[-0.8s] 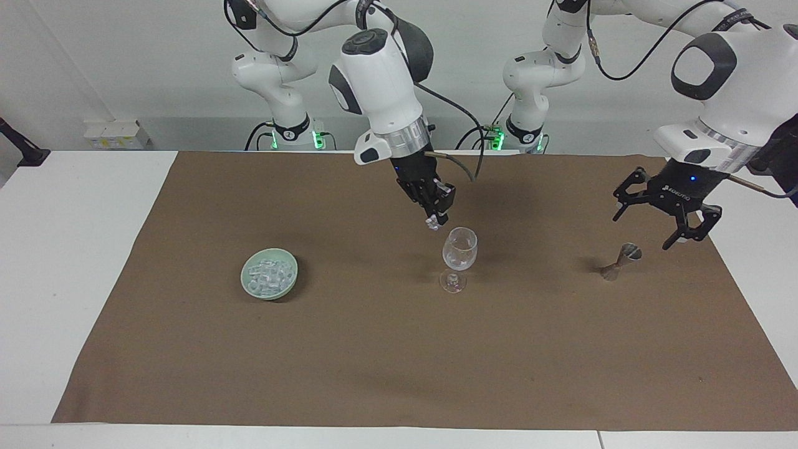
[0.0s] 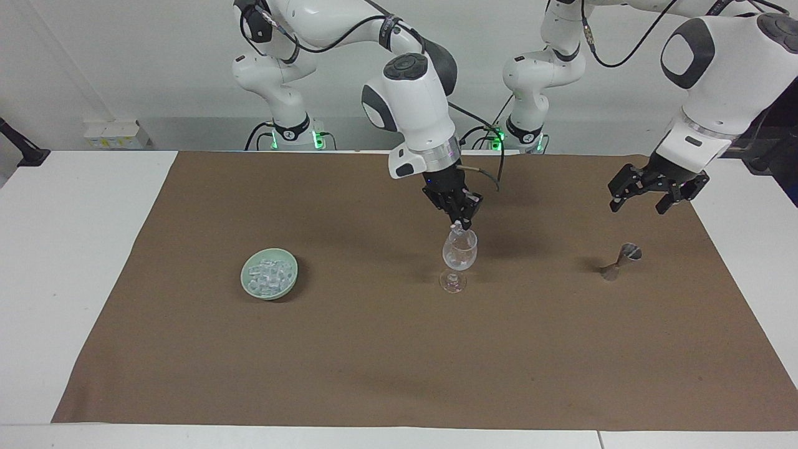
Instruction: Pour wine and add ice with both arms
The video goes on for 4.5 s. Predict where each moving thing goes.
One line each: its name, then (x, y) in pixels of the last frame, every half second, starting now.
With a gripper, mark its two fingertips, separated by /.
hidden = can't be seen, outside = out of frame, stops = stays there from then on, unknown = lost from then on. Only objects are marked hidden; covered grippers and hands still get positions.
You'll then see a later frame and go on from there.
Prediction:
clear ice cube: (458, 226) (459, 232) (464, 240) (459, 258) stops
robot's left gripper: (615, 210)/(658, 212) (628, 202)/(670, 202) stops
robot's right gripper: (458, 225)/(466, 228) (460, 229)/(468, 232) (464, 238)/(472, 241) (457, 234)/(478, 242) (456, 224)/(478, 232) (394, 205)/(426, 216) (289, 164)/(322, 177) (212, 163)/(253, 171) (178, 158)/(223, 164) (182, 160)/(228, 165)

